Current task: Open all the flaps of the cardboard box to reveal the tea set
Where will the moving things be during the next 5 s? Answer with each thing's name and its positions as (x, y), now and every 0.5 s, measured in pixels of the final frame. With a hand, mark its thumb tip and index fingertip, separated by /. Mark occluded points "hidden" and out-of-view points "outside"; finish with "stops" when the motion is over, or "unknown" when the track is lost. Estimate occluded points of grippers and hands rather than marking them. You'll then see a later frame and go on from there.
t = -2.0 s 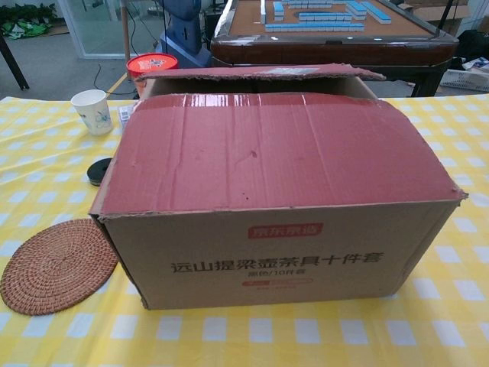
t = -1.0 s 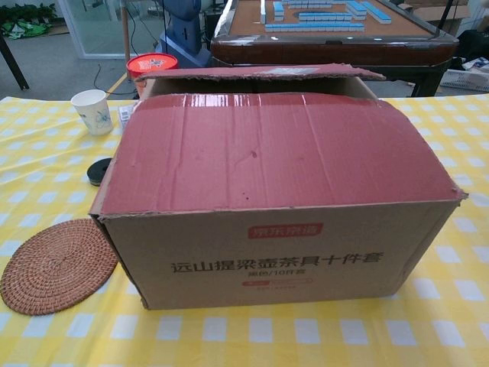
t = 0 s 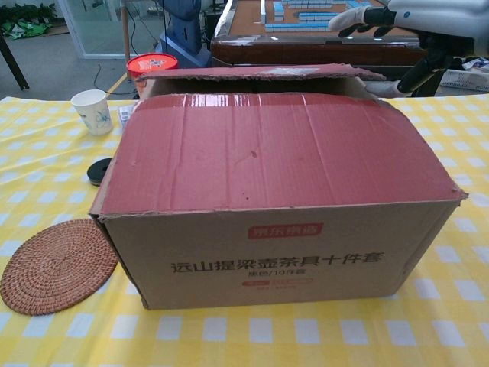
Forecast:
cardboard box with red flaps: (273, 188) (273, 188) (269, 164) (269, 165) (270, 172) (273, 188) (273, 188) (273, 188) (275, 178) (276, 155) (273, 146)
right robot hand: (367, 87)/(329, 28) (360, 77)/(326, 16) (355, 8)/(329, 0) outside outside (461, 0)/(391, 15) (418, 43)/(358, 82) (389, 68)/(348, 100) (425, 32)/(369, 68) (471, 0)/(397, 28) outside

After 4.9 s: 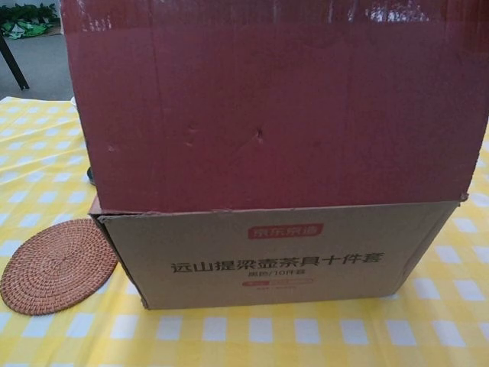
cardboard box with red flaps: (274, 147) (269, 145) (265, 174) (271, 211) (278, 228) stops
left robot hand: outside outside outside outside outside (53, 91)/(105, 83) (158, 77)/(212, 83) (239, 102)/(276, 109) (267, 120)/(287, 130) (273, 132)/(279, 144) (266, 131)/(264, 143)

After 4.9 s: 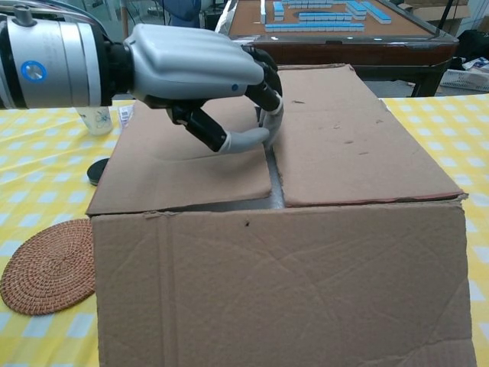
cardboard box with red flaps: (278, 228) (276, 228) (261, 223) (255, 218) (245, 212) (227, 207) (235, 221) (240, 225) stops
left robot hand: (267, 133)/(267, 146) (260, 121)/(255, 131) (219, 54)/(215, 75) outside outside outside outside (0, 50)/(8, 37) outside outside outside
right robot hand: outside outside outside outside outside outside outside (456, 0)/(358, 49) (367, 24)/(292, 73) (272, 61)/(228, 109) (259, 87)/(232, 137)

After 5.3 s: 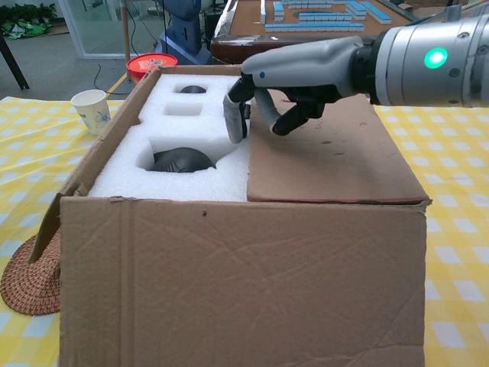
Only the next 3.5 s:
cardboard box with red flaps: (240, 225) (241, 225) (246, 221) (251, 215) (263, 207) (261, 212) (250, 223) (250, 223)
right robot hand: (260, 90)/(236, 141) (277, 64)/(250, 122) (315, 6)/(276, 63) (378, 0)/(336, 8) outside outside outside outside

